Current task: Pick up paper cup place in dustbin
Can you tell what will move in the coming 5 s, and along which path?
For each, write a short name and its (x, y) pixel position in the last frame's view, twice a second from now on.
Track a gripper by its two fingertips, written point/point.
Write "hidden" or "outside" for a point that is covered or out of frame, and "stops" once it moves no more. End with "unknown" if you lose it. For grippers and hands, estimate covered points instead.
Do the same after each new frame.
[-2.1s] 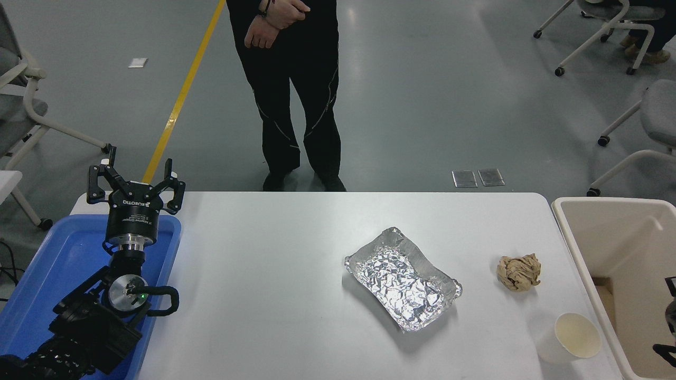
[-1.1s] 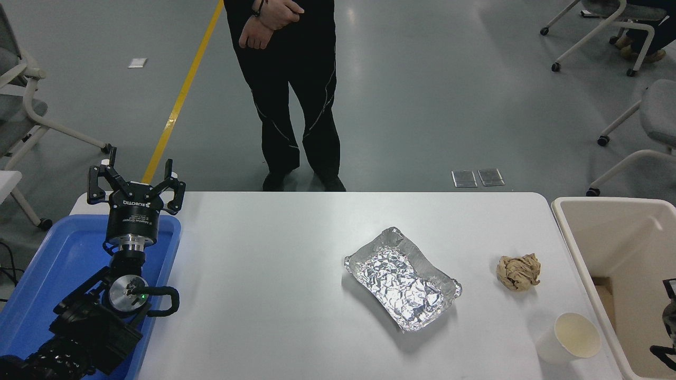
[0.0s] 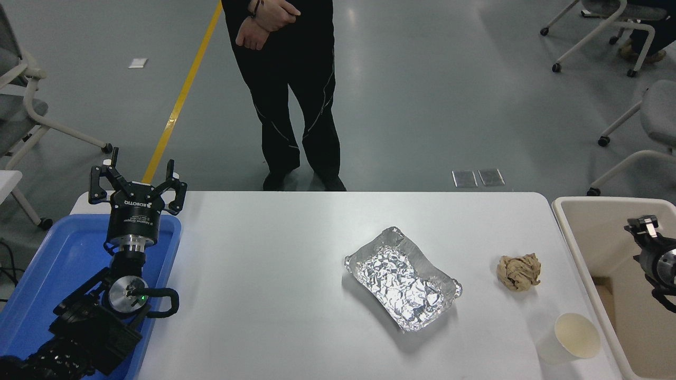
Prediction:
white paper cup: (569, 339) (569, 339) (569, 339) (569, 339) (569, 339) (569, 339) (569, 339) (569, 339) (572, 339) (576, 341) (582, 343)
robot's right gripper: (628, 226)/(641, 266) (601, 208)/(614, 248) (547, 185)/(578, 216) (496, 199)/(541, 210) (525, 196)/(584, 202) (536, 207)/(600, 216) (565, 238)/(625, 258) (598, 316)/(656, 347) (600, 341)/(654, 375) (597, 354)/(634, 378) (595, 364)/(595, 364)

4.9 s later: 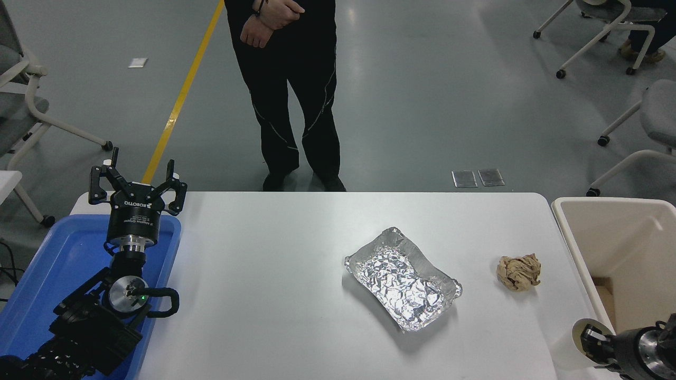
white paper cup: (581, 344) (587, 339) (606, 284) (614, 218) (636, 183) (649, 184) (655, 221) (655, 271) (657, 297) hidden hidden
robot's right gripper: (596, 364)/(596, 364) (597, 360)/(597, 360) (615, 322)/(615, 322) (623, 242)/(623, 242) (649, 206)/(649, 206) (671, 204)/(671, 204) (671, 237)/(671, 237) (668, 286)/(668, 286) (651, 297)/outside (648, 286)/outside (625, 232)/(672, 259)

